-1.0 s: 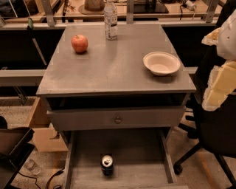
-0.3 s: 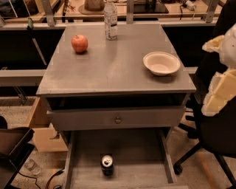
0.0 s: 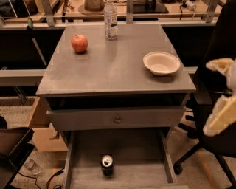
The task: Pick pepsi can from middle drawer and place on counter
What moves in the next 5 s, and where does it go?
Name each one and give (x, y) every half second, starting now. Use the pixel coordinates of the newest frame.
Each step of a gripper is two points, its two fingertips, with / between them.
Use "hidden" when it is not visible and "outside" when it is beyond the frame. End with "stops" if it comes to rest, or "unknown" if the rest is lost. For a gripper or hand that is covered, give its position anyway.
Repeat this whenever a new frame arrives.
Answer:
robot gripper: (207, 65)/(206, 133) (197, 100)/(192, 163) (189, 129)/(184, 188) (189, 131)/(185, 188) (170, 139)/(166, 188) (149, 148)/(144, 188) (135, 150)/(129, 188) (132, 148)/(127, 188) (124, 141)/(120, 184) (118, 137)/(114, 178) (113, 137)/(111, 177)

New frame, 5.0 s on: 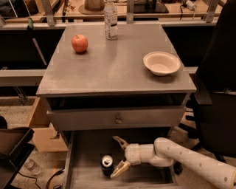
dark blue pepsi can: (107, 165) (107, 165) (107, 165) (106, 164) (106, 164) (108, 161) (113, 155) (117, 133) (122, 111) (119, 86) (114, 68)
robot gripper: (113, 137)/(111, 177) (108, 143)/(107, 178) (104, 150)/(103, 173) (102, 153)/(101, 169) (101, 154)/(101, 169) (103, 150)/(103, 165) (108, 142)/(107, 159) (112, 119)/(110, 136) (117, 96)/(113, 112) (115, 70)/(110, 85) (110, 51)/(104, 65)

